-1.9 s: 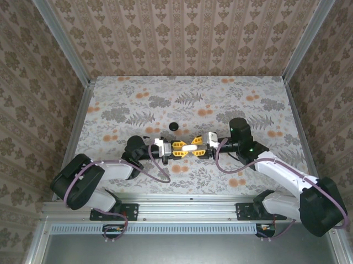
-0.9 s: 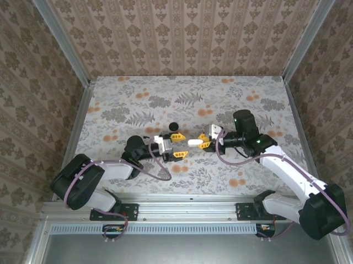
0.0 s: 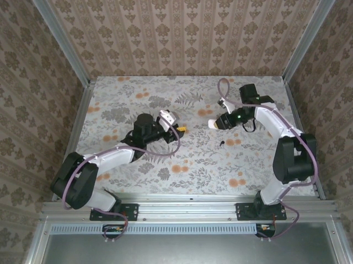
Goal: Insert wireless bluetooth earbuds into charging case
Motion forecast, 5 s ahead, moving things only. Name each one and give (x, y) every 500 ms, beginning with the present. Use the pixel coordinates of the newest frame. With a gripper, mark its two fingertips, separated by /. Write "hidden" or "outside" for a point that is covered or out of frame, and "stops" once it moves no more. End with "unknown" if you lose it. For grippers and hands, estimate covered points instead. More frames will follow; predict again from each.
white earbud case: (214, 124) (227, 128) (230, 133) (231, 137) (231, 137) (231, 137) (231, 137) (231, 137) (231, 137) (231, 137) hidden
round black charging case: hidden hidden hidden hidden (174, 127) (174, 127) (174, 127) (173, 127) (173, 127) (174, 127) (180, 134)
robot's left gripper: (179, 118)/(186, 127) (177, 118)/(185, 125) (177, 119)/(184, 124) (175, 120)/(183, 123) (173, 123)/(181, 123) (170, 117)/(180, 115) (167, 127)/(178, 124) (167, 126)/(178, 122) (168, 128)/(178, 125) (171, 129)/(179, 127) (176, 134)/(183, 131)
robot's right gripper: (216, 125)/(218, 124) (227, 128)/(230, 128) (232, 132)/(235, 133) (231, 136)/(236, 137) (233, 133)/(239, 135) (234, 118)/(241, 120) (227, 118)/(234, 120) (227, 122)/(234, 125) (227, 122)/(234, 124) (226, 123)/(233, 125) (225, 126)/(231, 128)

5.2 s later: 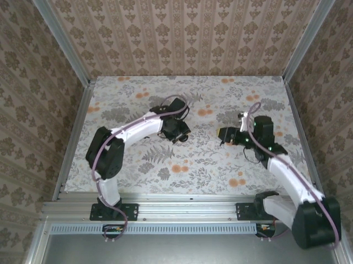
round black charging case: (183, 137) (186, 142) (185, 144) (186, 142) (186, 142) (186, 142) (191, 145) (196, 148) (200, 151) (197, 151) (192, 155)
robot's left gripper: (181, 139)/(187, 134) (184, 145)/(189, 138) (184, 146)/(188, 139) (185, 145)/(189, 138) (185, 144)/(189, 137) (186, 144)/(189, 137) (177, 149)/(183, 137) (161, 140)/(172, 135) (171, 139)/(179, 145) (179, 148)/(180, 161) (188, 151)/(187, 163)
robot's right gripper: (218, 131)/(224, 132) (211, 147)/(218, 146) (200, 151)/(207, 149) (193, 146)/(199, 145) (188, 144)/(194, 143) (187, 143)/(190, 143) (192, 146)/(195, 144) (201, 147)/(203, 144) (203, 152)/(204, 148) (202, 152)/(202, 148) (196, 156)/(195, 152)

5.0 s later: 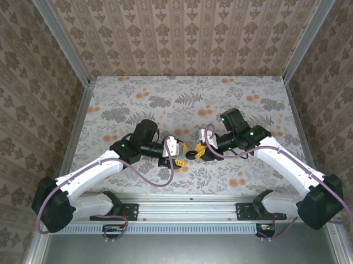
round black charging case: (192, 155) (192, 154) (193, 153) (194, 152) (194, 150) (195, 149) (195, 148) (196, 150) (196, 151) (196, 150) (195, 147)
robot's left gripper: (188, 151)/(187, 163) (191, 153)/(190, 160) (193, 154)/(192, 158) (194, 152)/(194, 155) (194, 150)/(194, 154) (195, 149)/(195, 153) (195, 149)/(195, 152) (196, 147)/(196, 155) (196, 149)/(195, 158) (196, 152)/(196, 156) (195, 150)/(195, 153)
robot's right gripper: (196, 156)/(195, 152) (194, 156)/(194, 152) (200, 157)/(201, 147) (200, 154)/(201, 144) (201, 154)/(201, 144) (200, 153)/(200, 143) (198, 153)/(197, 145) (199, 152)/(198, 148) (199, 155)/(198, 151) (198, 155)/(197, 148) (196, 150)/(196, 142)

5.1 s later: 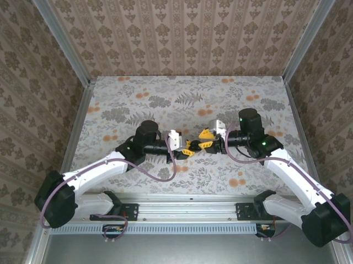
round black charging case: (195, 146) (188, 139) (173, 127) (138, 117) (116, 124) (112, 127) (111, 128) (109, 128) (108, 128) stops
robot's left gripper: (195, 149)/(195, 152) (194, 147)/(194, 150) (177, 132)/(178, 134) (134, 119)/(137, 120) (118, 127)/(121, 127) (114, 130)/(117, 130) (113, 131)/(116, 130) (112, 130)/(115, 130) (110, 131)/(113, 130) stops
robot's right gripper: (199, 145)/(200, 137) (201, 140)/(202, 132) (199, 132)/(202, 124) (177, 130)/(181, 124) (153, 134)/(156, 129) (144, 139)/(147, 132) (139, 134)/(142, 127) (141, 138)/(144, 131) (142, 139)/(145, 134) (144, 138)/(146, 136) (146, 139)/(147, 137)

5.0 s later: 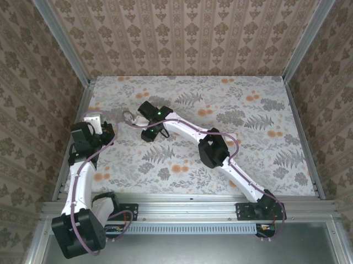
round black charging case: (106, 127) (111, 126) (131, 128) (155, 133) (161, 142) (159, 141) (153, 140) (151, 143) (153, 144) (158, 143) (172, 132)
robot's left gripper: (109, 129)/(111, 129) (110, 129)/(113, 128) (135, 130)/(137, 130) (158, 136)/(161, 137) (163, 147)/(165, 148) (161, 144)/(163, 145) (152, 144)/(155, 145) (151, 147)/(153, 149) (151, 148)/(153, 149) (156, 148)/(158, 150) (174, 134)/(176, 136)
robot's right gripper: (145, 139)/(147, 137) (161, 147)/(163, 145) (186, 156)/(188, 153) (197, 152)/(201, 149) (192, 149)/(199, 144) (189, 152)/(196, 148) (190, 157)/(195, 153) (190, 158)/(195, 155) (192, 157)/(195, 154) (195, 148)/(198, 146) (198, 132)/(200, 131)

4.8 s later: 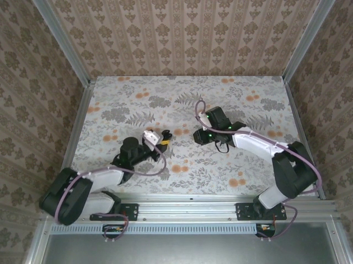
round black charging case: (167, 135) (181, 126) (187, 123) (190, 121) stops
robot's left gripper: (167, 139)/(169, 140) (182, 129)/(183, 131) (188, 125)/(190, 127) (192, 125)/(193, 127) stops
robot's right gripper: (195, 137)/(198, 136) (199, 126)/(202, 125) (198, 122)/(200, 120) (195, 121)/(197, 120) (192, 122)/(194, 121) (192, 121)/(194, 120) (192, 122)/(195, 120) (191, 125)/(196, 120) (194, 123)/(199, 117) (198, 130)/(201, 122) (198, 132)/(200, 124)

